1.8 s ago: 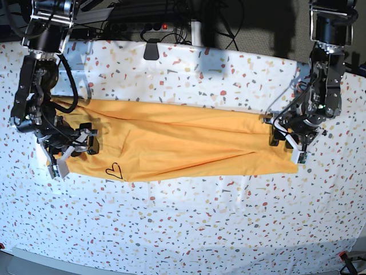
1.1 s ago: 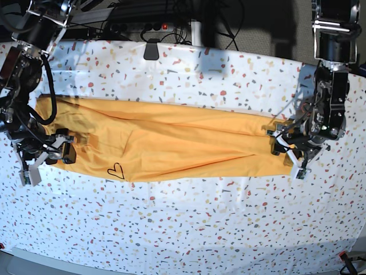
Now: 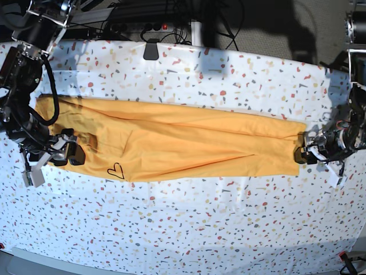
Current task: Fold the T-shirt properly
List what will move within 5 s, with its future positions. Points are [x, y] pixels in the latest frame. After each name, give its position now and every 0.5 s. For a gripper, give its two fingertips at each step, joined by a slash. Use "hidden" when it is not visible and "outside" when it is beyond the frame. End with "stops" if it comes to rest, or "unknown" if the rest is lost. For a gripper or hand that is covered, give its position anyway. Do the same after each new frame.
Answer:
orange T-shirt: [164, 141] [164, 141] [164, 141] [161, 141] [156, 143] [143, 143] [134, 144] [133, 144] [131, 144] stops
robot's left gripper: [314, 160]/[296, 160] [303, 150]/[288, 151] [286, 149]/[272, 151] [279, 144]/[278, 144] [265, 160]/[263, 160] [219, 163]/[217, 162] [187, 173]/[185, 173] [189, 170]/[186, 169] [180, 173]/[178, 172] [136, 160]/[121, 151] [162, 182]/[147, 169]
robot's right gripper: [83, 167]/[68, 171] [83, 165]/[68, 169] [85, 167]/[70, 171] [85, 167]/[70, 171] [86, 167]/[71, 171] [86, 167]/[71, 171] [86, 168]/[71, 172] [86, 167]/[71, 172] [86, 168]/[71, 172] [86, 168]/[71, 172] [64, 163]/[48, 167]

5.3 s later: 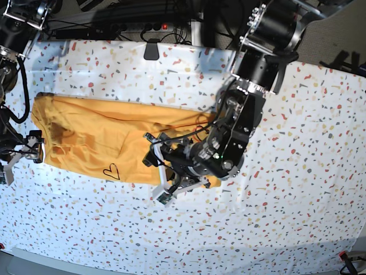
orange T-shirt: [128, 143] [128, 143] [128, 143] [128, 143] [129, 143] [133, 143] [138, 145] [165, 153] [183, 155] [184, 154] [189, 153]
robot's left gripper: [163, 173]/[147, 160] [163, 172]/[147, 160] [163, 172]/[147, 160] [163, 174]/[147, 161] [163, 174]/[148, 161] [201, 167]/[186, 154] [218, 152]/[203, 141] [218, 153]/[203, 141] [218, 153]/[203, 141] [219, 154]/[204, 142] [282, 179]/[265, 168]
robot's right gripper: [45, 165]/[22, 170] [19, 162]/outside [31, 149]/[19, 141] [48, 146]/[36, 137] [63, 143]/[49, 138] [65, 140]/[59, 138] [72, 151]/[71, 151] [128, 187]/[126, 187] [185, 189]/[184, 189] [186, 188]/[185, 188] [201, 190]/[200, 190]

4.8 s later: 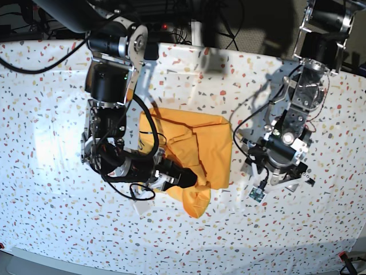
orange T-shirt: [184, 154] [196, 153] [197, 153] [197, 153] [197, 153] [197, 153] [197, 153] [197, 153] [197, 153] [197, 153] [200, 152]
robot's left gripper: [272, 180]/[255, 169] [284, 179]/[267, 168] [284, 179]/[267, 168] [275, 183]/[257, 172] [218, 168]/[201, 153] [307, 188]/[288, 178] [311, 184]/[292, 175] stops
robot's right gripper: [188, 189]/[186, 189] [216, 192]/[205, 192] [236, 202]/[230, 203] [186, 231]/[174, 230] [146, 185]/[136, 184] [201, 173]/[189, 175] [220, 167]/[207, 171] [253, 166]/[241, 171] [233, 166]/[218, 174] [227, 149]/[213, 156] [260, 163]/[249, 169]

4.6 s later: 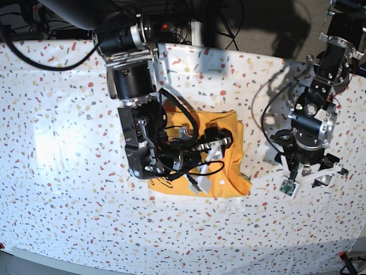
orange T-shirt: [197, 153] [201, 152] [201, 152] [207, 153] [214, 153] [210, 150] [206, 146] stops
robot's left gripper: [311, 184]/[292, 175] [311, 184]/[292, 175] [262, 166]/[241, 156] [223, 132]/[206, 124] [263, 148]/[248, 138] [258, 155]/[242, 146] [241, 154]/[225, 144] [248, 153]/[233, 143] [257, 174]/[239, 162] [309, 120]/[290, 110] [346, 48]/[327, 41]
robot's right gripper: [234, 148]/[220, 154] [263, 166]/[252, 171] [228, 233]/[212, 241] [188, 181]/[174, 186] [198, 156]/[185, 161] [203, 129]/[191, 134] [207, 117]/[194, 124] [199, 121]/[186, 129] [189, 149]/[173, 161] [130, 104]/[111, 115] [114, 16]/[96, 25]

